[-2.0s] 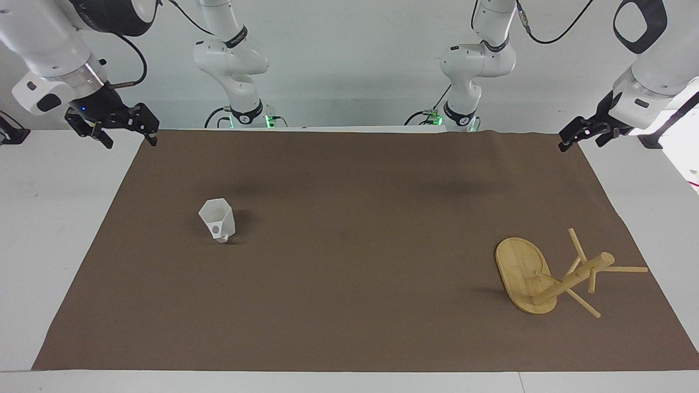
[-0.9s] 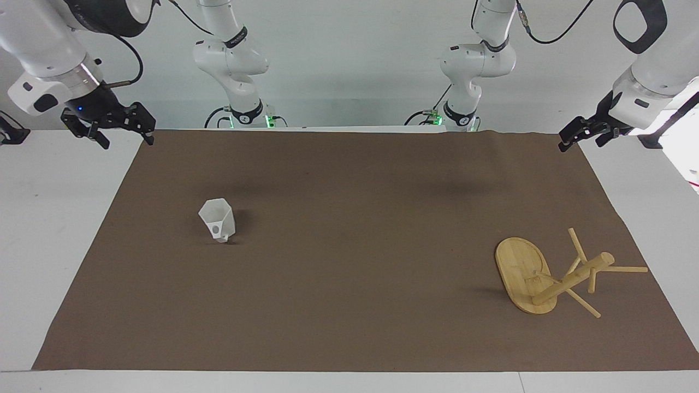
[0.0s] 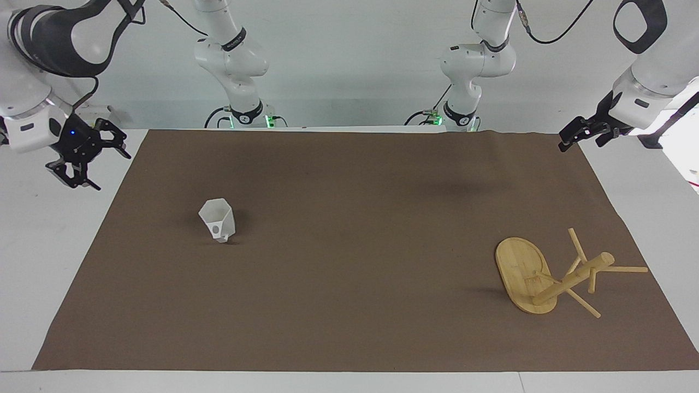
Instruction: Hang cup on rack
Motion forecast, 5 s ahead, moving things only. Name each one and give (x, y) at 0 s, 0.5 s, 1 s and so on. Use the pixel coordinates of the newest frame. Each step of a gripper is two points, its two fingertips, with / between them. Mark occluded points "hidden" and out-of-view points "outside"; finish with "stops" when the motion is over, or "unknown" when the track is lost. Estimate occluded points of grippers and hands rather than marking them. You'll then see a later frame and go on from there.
white faceted cup: (217, 219) (217, 219) (217, 219) (217, 219) (217, 219) (218, 219) (218, 219) (221, 220) (233, 222) (296, 229) (358, 221)
robot's left gripper: (564, 148)/(599, 143) (564, 148)/(599, 143) (564, 148)/(599, 143) (564, 148)/(599, 143) (564, 148)/(599, 143) (564, 148)/(599, 143) (564, 148)/(599, 143) (564, 148)/(599, 143) (564, 148)/(599, 143) (544, 151)/(579, 144) (460, 168)/(490, 155)
robot's right gripper: (99, 188)/(127, 159) (125, 204)/(142, 175) (153, 223)/(165, 194) (186, 233)/(193, 206) (196, 232)/(202, 207) (206, 239)/(213, 213) (217, 238)/(222, 212) (228, 233)/(231, 209) (237, 236)/(241, 216) (313, 246)/(317, 222) (368, 241)/(372, 216)

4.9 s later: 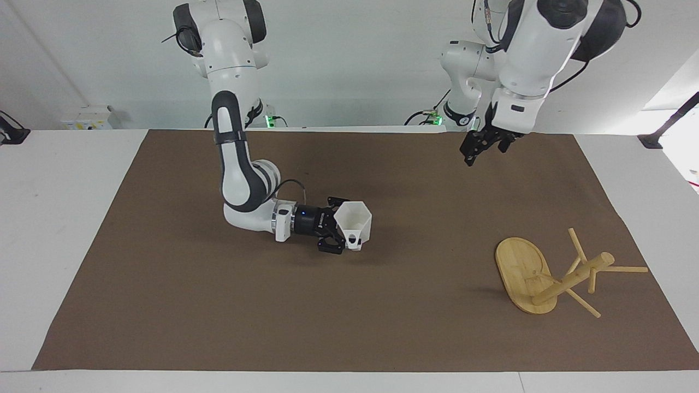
white faceted cup: (353, 223) (389, 214) (403, 213) (403, 215) (403, 215) (409, 221) (449, 230) (471, 235) (489, 246) (508, 262) (522, 270)
robot's left gripper: (472, 163)/(503, 150) (424, 186)/(453, 172) (417, 198)/(446, 184) (410, 207)/(427, 200) (415, 207)/(416, 207) (419, 210)/(420, 210) (463, 220)/(464, 219) (474, 221)/(475, 221) (497, 237)/(497, 237) (511, 252)/(512, 251) (525, 259)/(525, 258)
robot's right gripper: (362, 241)/(366, 217) (402, 233)/(407, 209) (408, 229)/(414, 206) (406, 231)/(412, 208) (406, 231)/(412, 208) (396, 239)/(404, 211) (325, 254)/(333, 225) (216, 238)/(222, 207) (162, 198)/(177, 166) (141, 183)/(171, 157) (115, 136)/(155, 121)

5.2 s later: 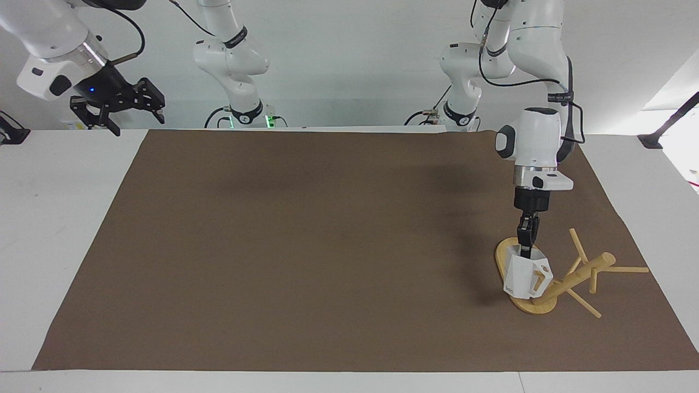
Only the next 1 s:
white faceted cup: (526, 273) (533, 280) (536, 285)
robot's left gripper: (527, 260)/(527, 259) (536, 264)/(538, 260) (537, 241)/(546, 223)
robot's right gripper: (120, 132)/(161, 121) (128, 126)/(168, 124) (137, 127)/(176, 126)

